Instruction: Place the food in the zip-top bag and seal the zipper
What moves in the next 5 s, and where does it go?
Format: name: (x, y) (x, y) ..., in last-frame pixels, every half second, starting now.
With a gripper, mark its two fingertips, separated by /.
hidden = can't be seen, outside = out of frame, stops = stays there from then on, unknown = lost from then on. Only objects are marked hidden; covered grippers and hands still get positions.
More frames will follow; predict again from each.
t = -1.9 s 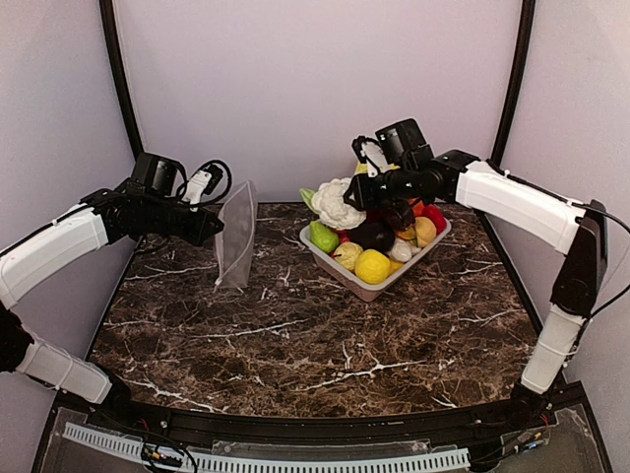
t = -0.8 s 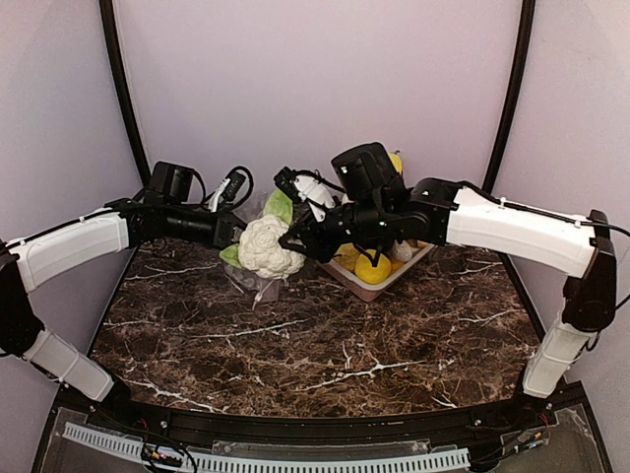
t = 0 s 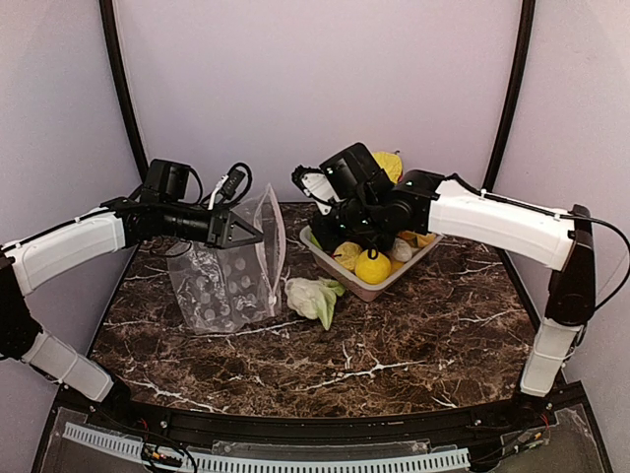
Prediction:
clear zip-top bag: (231, 272) (239, 276) (240, 277) (243, 278) (241, 278) (241, 278) (241, 278) (241, 278) (246, 281) (251, 288) (241, 309)
white cauliflower: (314, 299) (365, 323) (365, 324) (365, 324) (365, 324) (365, 324) (367, 326) (380, 317) (360, 249) (304, 255) (298, 269)
left gripper: (263, 236)/(263, 238) (257, 236)/(257, 238) (253, 240)/(253, 242) (253, 247)/(253, 249) (252, 243)/(252, 245) (252, 243)/(252, 245) (252, 243)/(252, 245) (252, 244)/(252, 246) (263, 252)/(263, 254) (272, 264)/(272, 266) (276, 265)/(276, 267)
right gripper: (324, 246)/(313, 231) (328, 277)/(310, 262) (375, 322)/(355, 314) (390, 296)/(372, 289) (389, 324)/(382, 314) (368, 328)/(376, 313) (373, 326)/(379, 314) (388, 318)/(395, 308) (369, 250)/(379, 242) (308, 256)/(319, 247) (299, 268)/(310, 261)

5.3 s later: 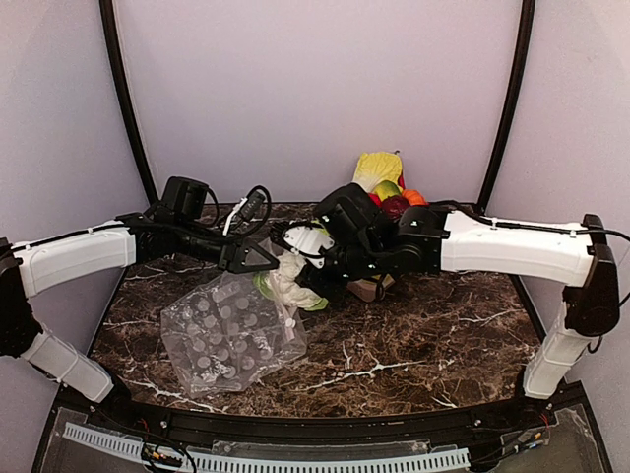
clear zip-top bag: (235, 325) (227, 326) (219, 332) (215, 340) (220, 331) (242, 330) (263, 336) (261, 333) (261, 332) (262, 331) (264, 310)
white cauliflower: (294, 282) (289, 293) (284, 303) (276, 316) (279, 312) (289, 312) (291, 320) (277, 323) (277, 323) (276, 322) (277, 305)
left gripper: (280, 264)/(280, 266) (284, 272)/(284, 274) (288, 279)/(288, 281) (282, 289)/(282, 291) (286, 287)/(286, 289) (291, 284)/(291, 286) (291, 283)/(291, 285) (289, 281)/(289, 283) (289, 279)/(289, 281) (288, 277)/(288, 279) (276, 259)/(276, 261)
right gripper: (295, 282)/(306, 273) (291, 291)/(302, 283) (288, 300)/(298, 292) (283, 312)/(294, 303) (286, 307)/(296, 299) (288, 301)/(307, 303) (303, 297)/(313, 300) (336, 291)/(314, 276) (324, 300)/(313, 291) (309, 306)/(307, 301) (307, 289)/(306, 286)

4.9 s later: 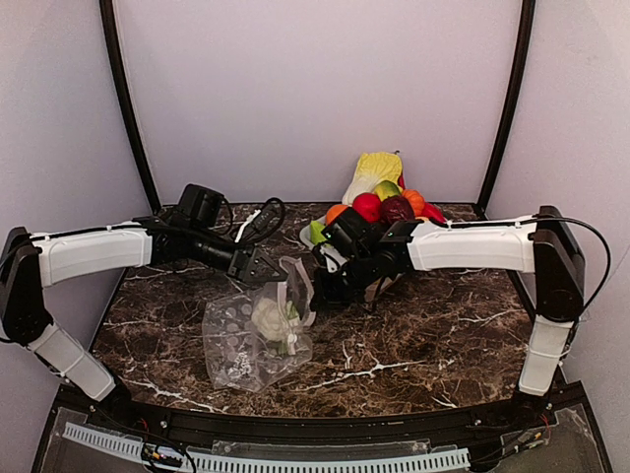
clear zip-top bag: (261, 330) (273, 252) (265, 251) (253, 252) (256, 266) (257, 271) stops
white cauliflower: (276, 321) (282, 261) (281, 285) (254, 288) (238, 300) stops
dark red cabbage: (397, 212) (397, 212) (397, 212) hidden hidden (397, 212) (397, 212) (397, 211) (398, 211) (400, 208) (349, 213)
left gripper: (287, 276)/(287, 278) (244, 210)/(244, 212) (227, 213)/(227, 215) (233, 201)/(233, 203) (251, 223)/(251, 225) (254, 232)/(254, 234) stops
right gripper: (312, 308)/(311, 305) (293, 232)/(292, 229) (278, 227)/(277, 224) (289, 234)/(285, 229) (308, 250)/(299, 241) (368, 221)/(356, 208) (393, 221)/(386, 203) (393, 223)/(385, 204) (394, 226)/(384, 205) (395, 222)/(386, 202) (337, 226)/(342, 207)

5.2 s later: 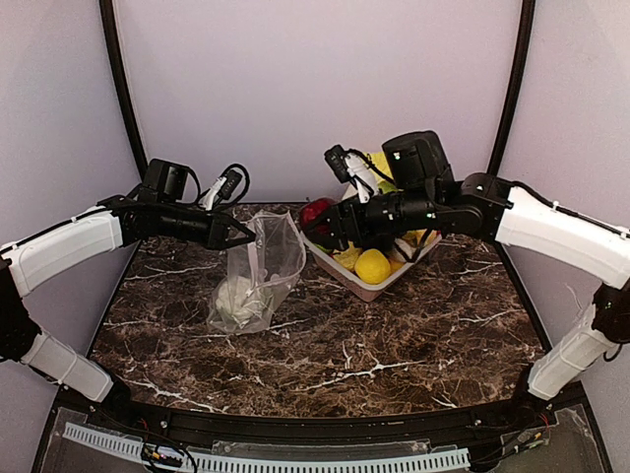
dark red cabbage: (319, 218) (273, 252) (272, 236) (276, 249) (278, 264) (265, 287) (253, 308) stops
right gripper: (303, 231)/(316, 212) (257, 261)/(273, 246) (259, 249)/(267, 230) (264, 262)/(264, 243) (271, 273)/(265, 253) (306, 254)/(297, 234) (341, 235)/(329, 215) (355, 236)/(345, 217) (369, 237)/(360, 219) (379, 237)/(370, 221) (378, 237)/(369, 221)

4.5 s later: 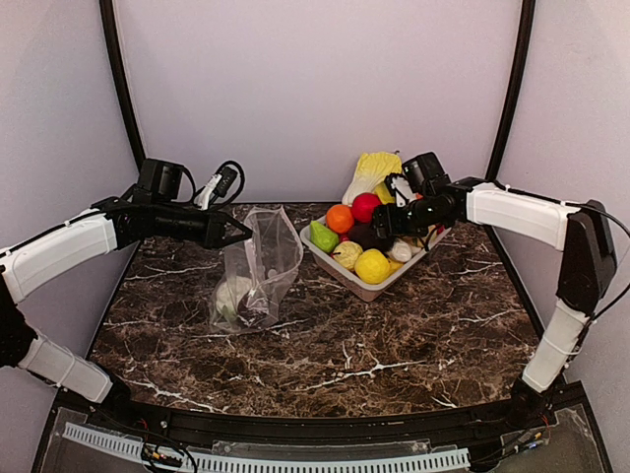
dark purple eggplant: (372, 236) (372, 236) (372, 236) (372, 236) (372, 236) (372, 236) (372, 236) (378, 234) (385, 220) (378, 208) (349, 216)
red apple: (366, 208) (366, 208) (366, 208) (366, 208) (366, 208) (366, 208) (366, 208) (367, 212) (367, 226) (367, 235) (367, 235)
right gripper: (379, 237)/(370, 221) (378, 237)/(369, 221) (379, 236)/(371, 219) (383, 232)/(375, 215) (380, 239)/(371, 221) (380, 243)/(370, 225) (381, 244)/(372, 225) (387, 240)/(379, 221) (391, 224)/(388, 209) (383, 211)/(387, 200) (352, 220)/(359, 209)

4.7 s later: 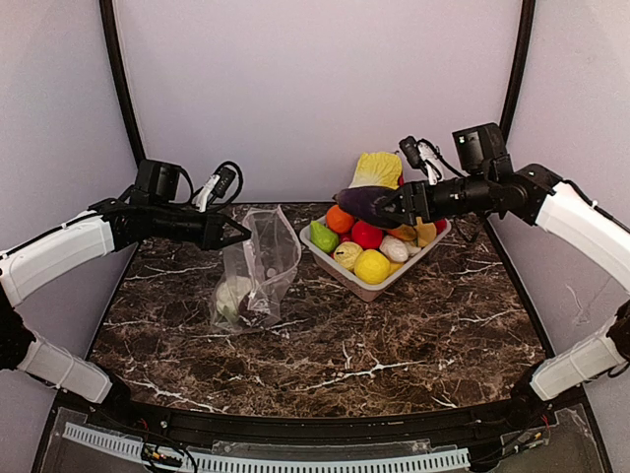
clear zip-top bag: (255, 270) (255, 271) (255, 273) (254, 273) (252, 275) stops
dark red cabbage: (253, 308) (254, 309) (256, 310) (258, 309) (259, 305) (258, 305) (242, 313) stops
dark purple eggplant: (372, 206) (334, 222) (295, 239) (278, 244) (268, 247) (265, 259) (257, 267) (254, 274) (251, 285) stops
right gripper: (377, 209)/(385, 199) (336, 228)/(341, 215) (294, 248)/(297, 231) (273, 255)/(271, 237) (262, 258)/(255, 240) (260, 271)/(252, 252) (256, 276)/(248, 254) (258, 278)/(250, 253) (264, 283)/(256, 255) (307, 243)/(288, 228) (355, 243)/(340, 229)

